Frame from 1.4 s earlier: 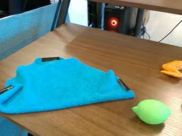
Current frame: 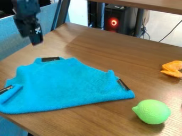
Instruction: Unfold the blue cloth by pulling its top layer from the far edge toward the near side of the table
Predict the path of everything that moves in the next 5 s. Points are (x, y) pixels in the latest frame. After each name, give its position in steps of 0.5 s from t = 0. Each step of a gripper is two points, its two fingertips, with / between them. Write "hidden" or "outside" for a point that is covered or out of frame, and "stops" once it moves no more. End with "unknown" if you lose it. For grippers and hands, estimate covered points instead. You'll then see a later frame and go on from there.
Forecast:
blue cloth: (61, 86) (61, 86) (61, 86) (60, 86) (60, 83) (59, 81) (58, 79) (60, 84) (60, 91) (59, 98) (60, 103)
black robot gripper: (38, 43)/(25, 36) (42, 50)/(32, 42) (46, 56)/(38, 47) (46, 59)/(40, 52) (44, 55)/(39, 50) (43, 51)/(39, 48) (41, 47)/(39, 45) (49, 79)/(48, 77) (52, 106)/(52, 103) (56, 120)/(56, 117) (65, 132)/(65, 129)

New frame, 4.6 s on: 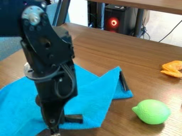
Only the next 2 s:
blue cloth: (58, 100) (61, 104) (65, 105) stops
black robot gripper: (57, 123)/(57, 120) (61, 133)/(61, 130) (41, 135)/(44, 133) (38, 126)/(41, 120) (66, 78)/(65, 71)

